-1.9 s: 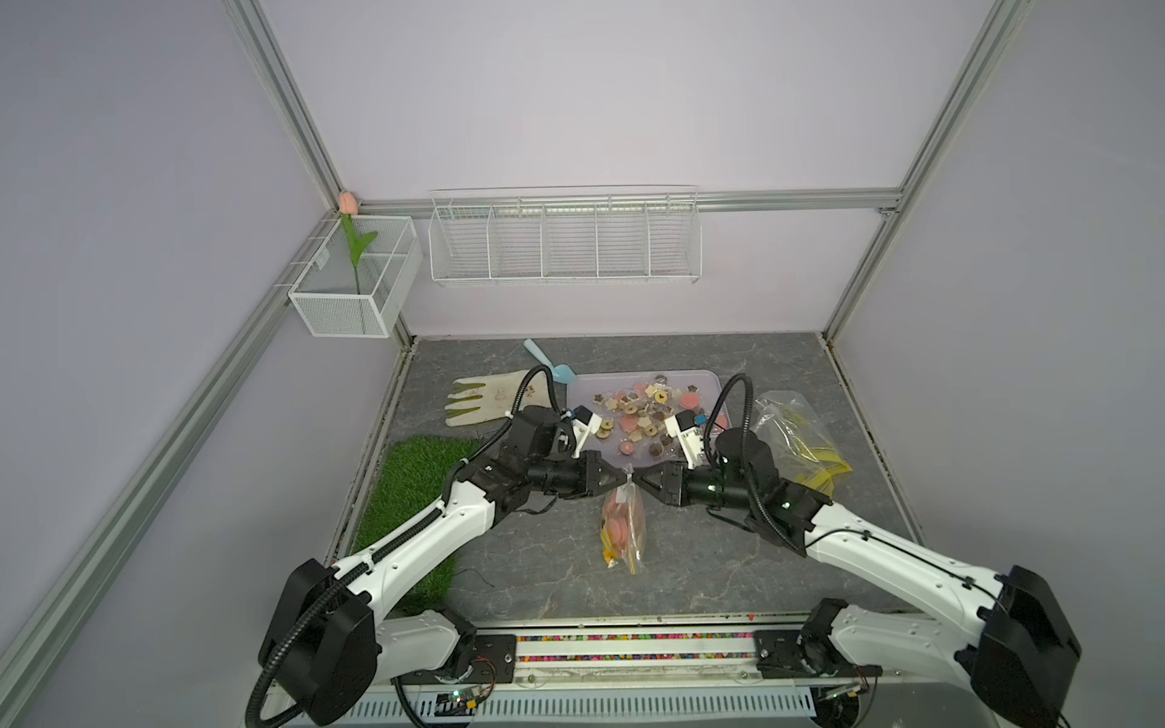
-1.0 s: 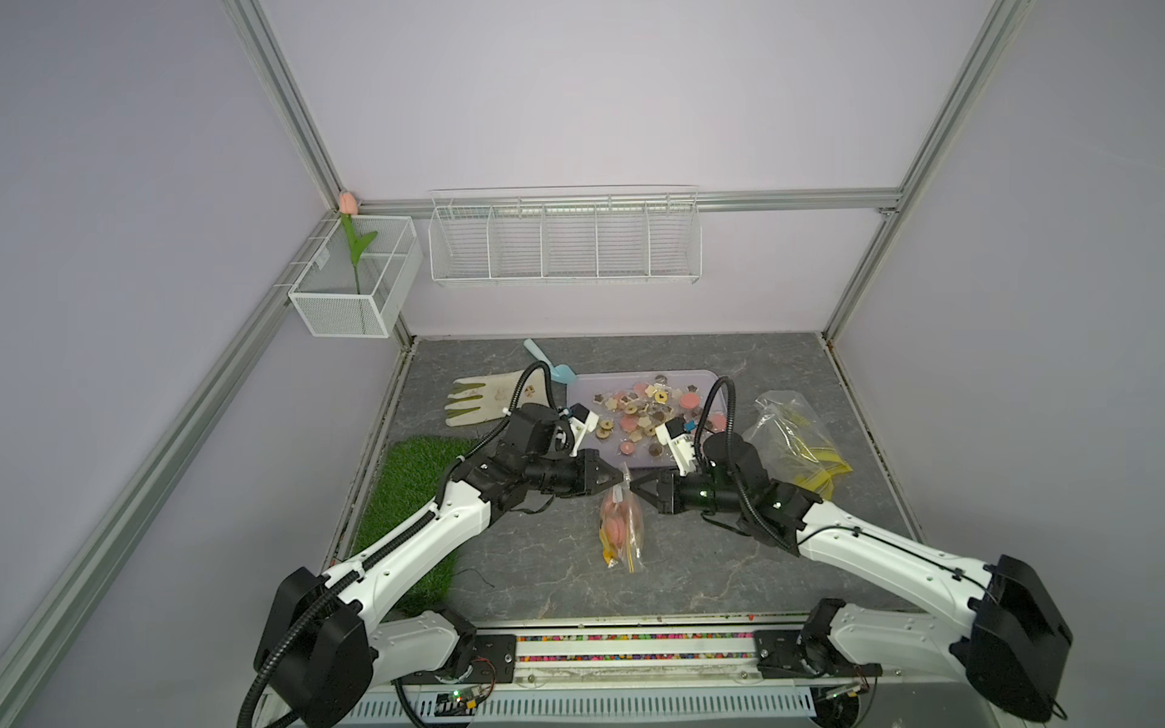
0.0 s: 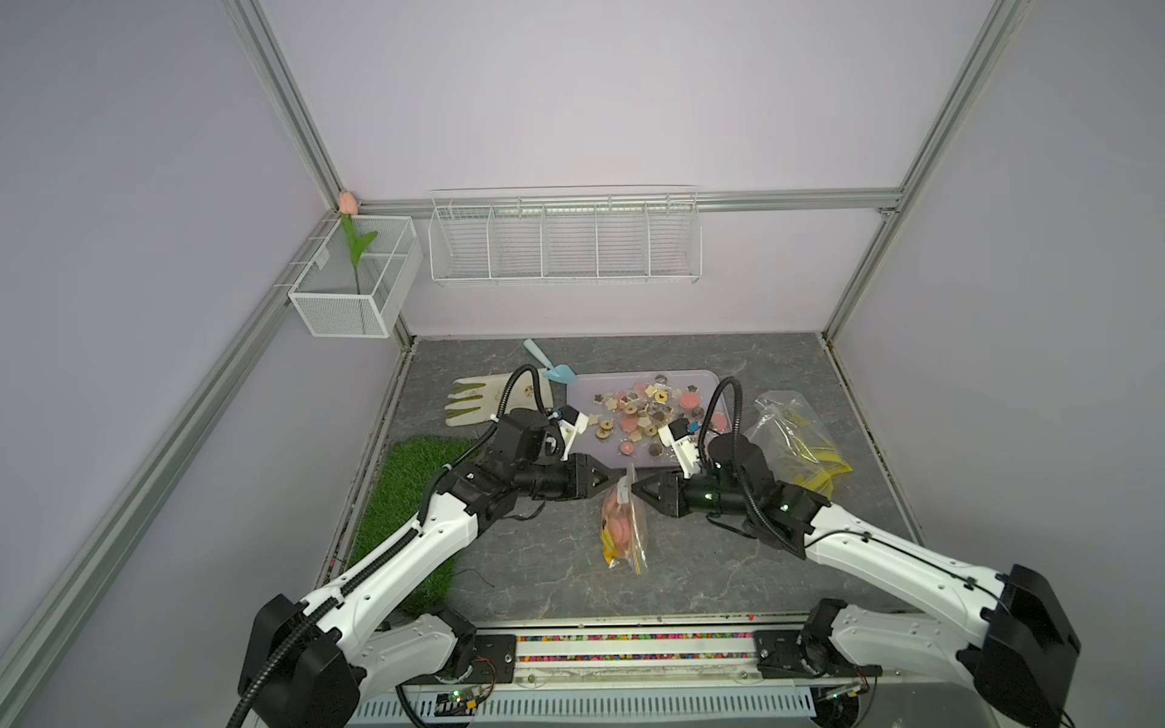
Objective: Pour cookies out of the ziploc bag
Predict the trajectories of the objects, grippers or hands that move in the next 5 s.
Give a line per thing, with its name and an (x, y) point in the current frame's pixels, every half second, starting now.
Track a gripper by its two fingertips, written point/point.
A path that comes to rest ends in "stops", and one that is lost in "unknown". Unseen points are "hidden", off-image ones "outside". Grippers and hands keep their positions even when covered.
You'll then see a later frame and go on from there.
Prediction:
robot's left gripper: (607, 480)/(617, 478) (603, 493)/(612, 491) (604, 509)/(613, 508) (614, 508)/(624, 506) stops
robot's right gripper: (631, 489)/(637, 487) (637, 498)/(640, 497) (626, 488)/(627, 487) (617, 481)/(618, 481) (618, 477)/(619, 477) (626, 483)/(637, 481) (611, 473)/(622, 472) (611, 473)/(619, 472) (614, 470)/(621, 470) stops

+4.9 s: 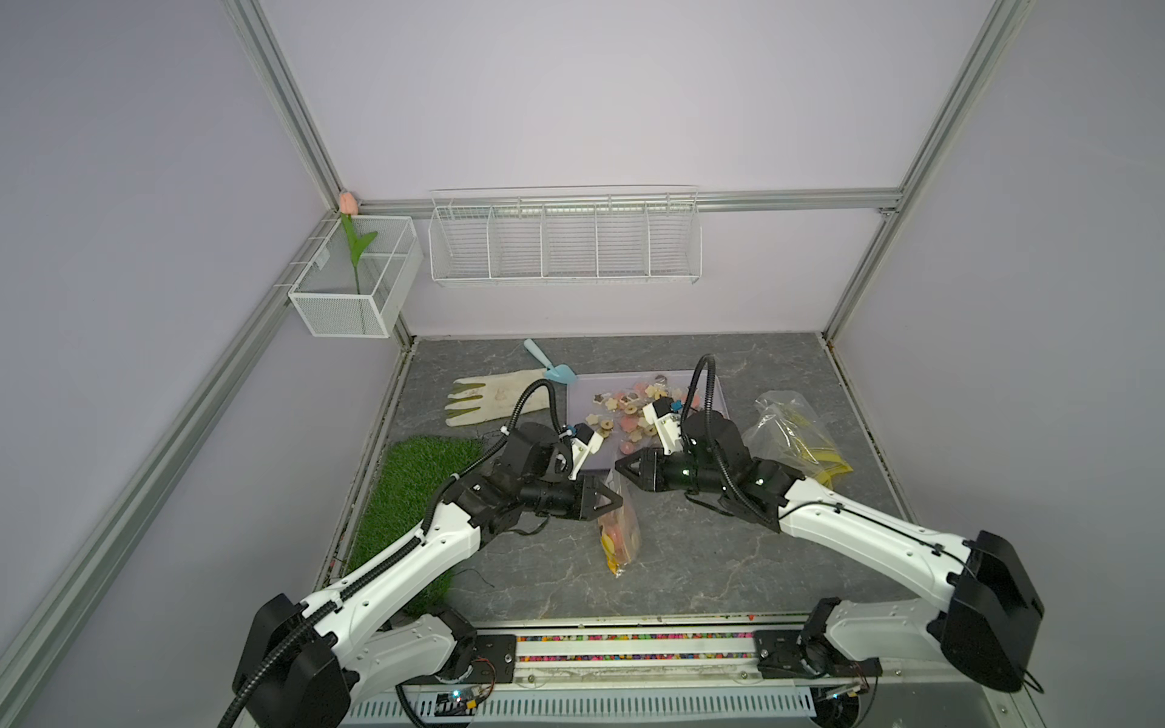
robot's left gripper: (619, 502)/(621, 502) (619, 502)/(620, 502) (606, 494)/(619, 493) (603, 482)/(617, 479) (609, 475)/(619, 471) (614, 474)/(615, 474) (611, 474)/(612, 474) (610, 474)/(611, 474) (608, 476)/(610, 476) (608, 476)/(609, 476) (607, 491)/(623, 488)
robot's right gripper: (615, 465)/(622, 464) (615, 466)/(618, 465) (618, 471)/(619, 471) (619, 471)/(619, 471) (618, 470)/(619, 470) (619, 469)/(620, 469) (614, 482)/(623, 481) (614, 484)/(621, 483) (613, 491)/(620, 490) stops

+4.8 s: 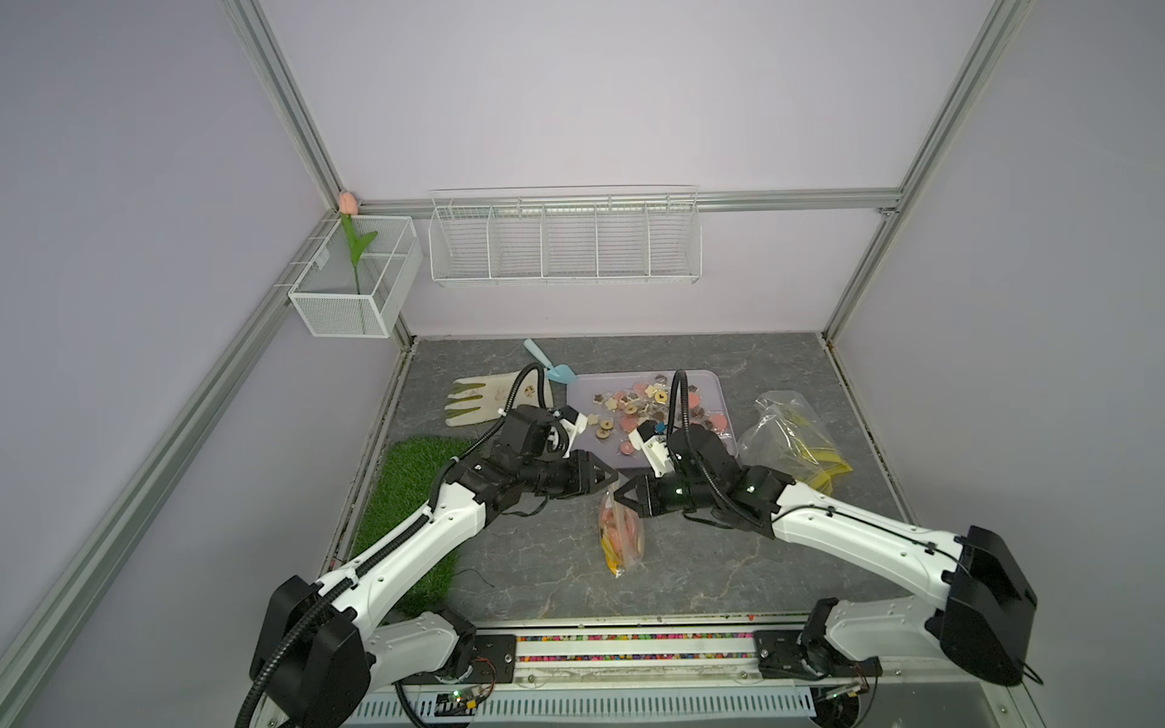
robot's left gripper: (604, 481)/(617, 477) (612, 499)/(626, 496) (608, 508)/(620, 505) (613, 505)/(615, 505) (610, 506)/(617, 504) (613, 504)/(615, 503) stops

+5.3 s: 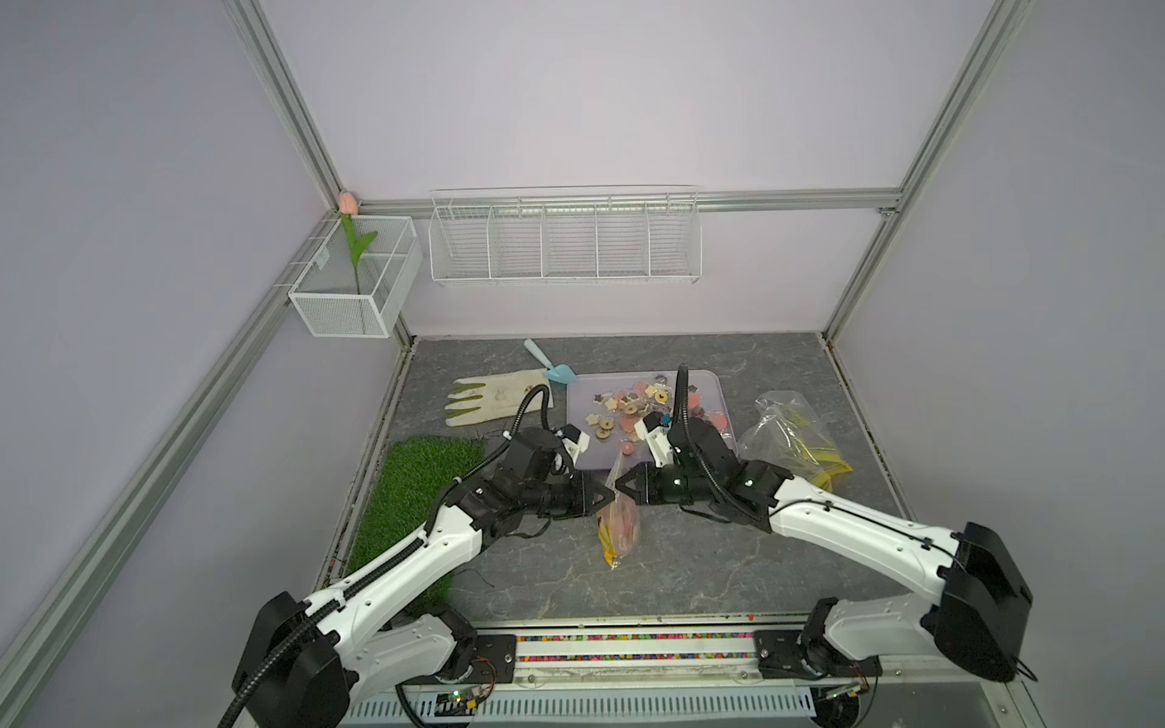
robot's right gripper: (615, 484)/(616, 484) (615, 484)/(616, 484) (622, 485)/(622, 485) (615, 483)/(629, 483) (608, 486)/(622, 486) (610, 487)/(619, 486) (611, 487)/(612, 487) (610, 487)/(611, 487) (611, 486)/(612, 486) (619, 488)/(620, 488) (641, 484)/(642, 484)

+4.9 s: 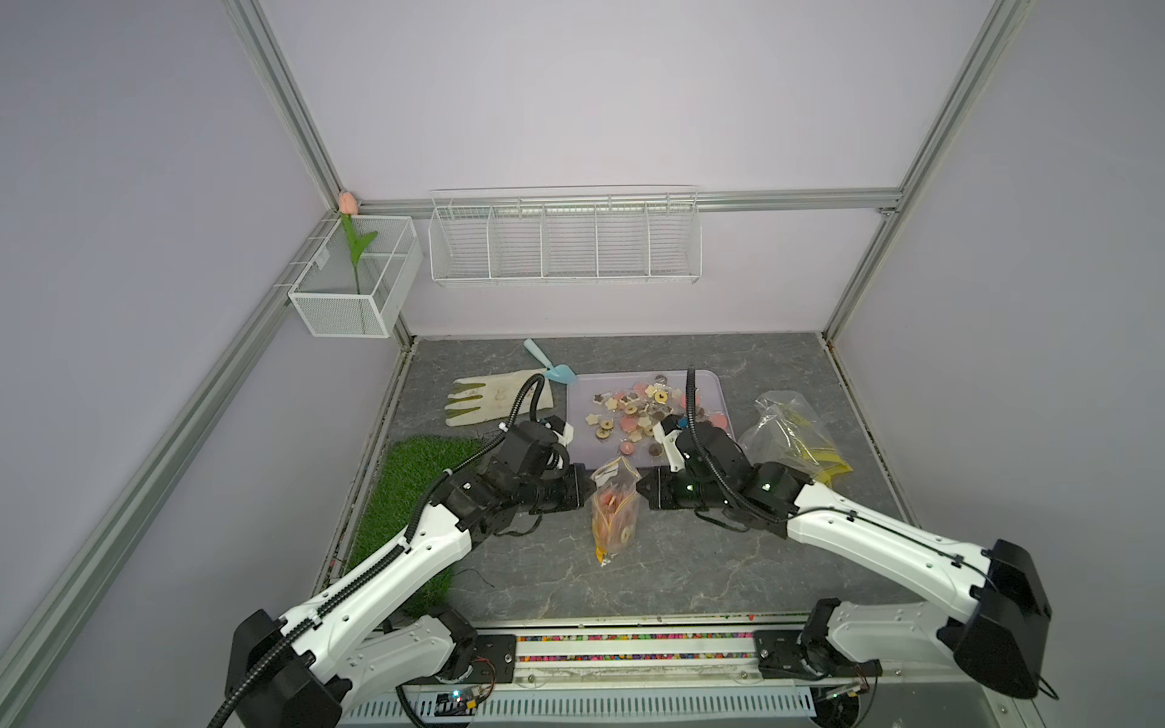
ziploc bag of cookies: (615, 510) (617, 502) (614, 501) (605, 499) (604, 500) (604, 500) (603, 499) (613, 477) (623, 475) stops
robot's left gripper: (592, 487)/(594, 486) (592, 480)/(594, 480) (600, 477)/(602, 477) (606, 468)/(608, 468) (607, 470)/(609, 470) (608, 469)/(610, 469) (590, 469)/(611, 463) (552, 468)/(583, 457) (560, 500)/(569, 493) (585, 518)/(593, 511) (589, 524)/(601, 517)
robot's right gripper: (636, 486)/(637, 486) (653, 481)/(660, 481) (638, 494)/(666, 478) (609, 521)/(631, 485) (602, 521)/(618, 493) (598, 528)/(606, 513) (601, 511)/(601, 510) (634, 462)/(635, 462) stops

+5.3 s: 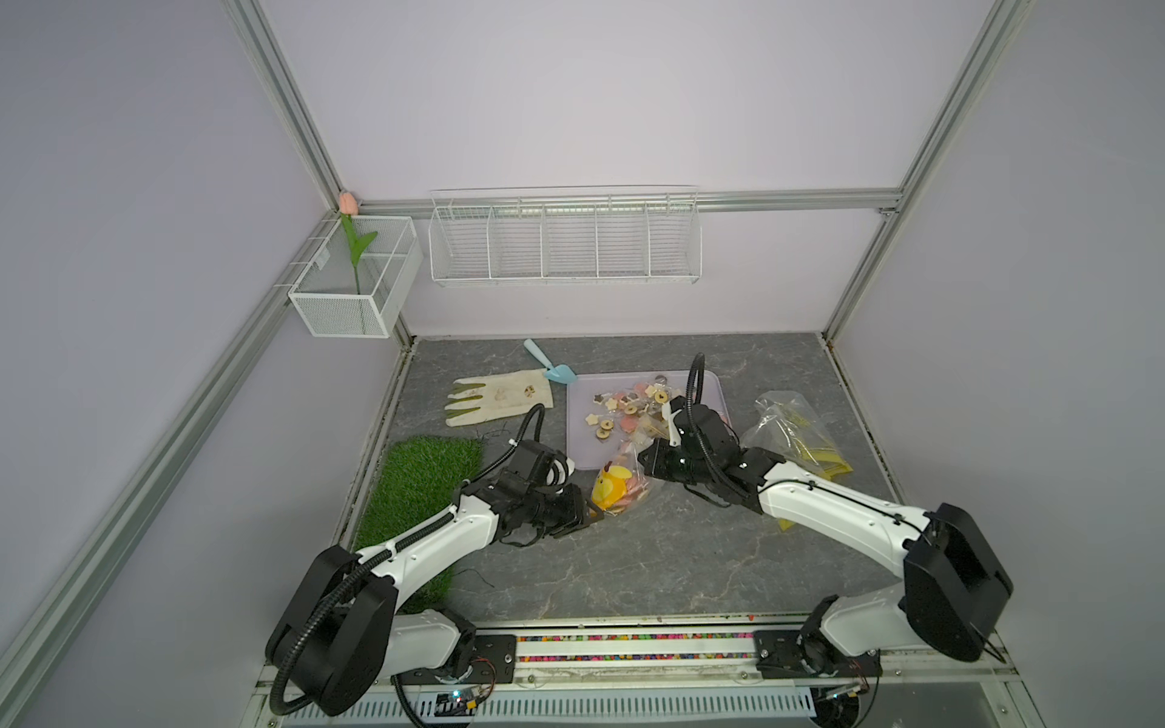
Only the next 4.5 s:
ziploc bag of cookies: (624, 473) (624, 473) (623, 473) (616, 469) (592, 447) (582, 434) (586, 428) (592, 422) (583, 418) (573, 412)
robot's left gripper: (588, 523)/(603, 516) (587, 528)/(602, 521) (600, 520)/(602, 519) (587, 500)/(588, 499) (559, 444)/(560, 443) (564, 413)/(566, 412) (566, 401)/(568, 400) (578, 394)/(579, 394) (568, 379)/(569, 378) (563, 381)/(564, 380)
robot's right gripper: (638, 455)/(639, 455) (638, 455)/(639, 455) (638, 455)/(639, 455) (631, 442)/(631, 442) (620, 426)/(621, 426) (611, 418)/(611, 419) (609, 415)/(609, 416) (628, 408)/(628, 409) (609, 404)/(610, 404) (598, 405)/(599, 406)

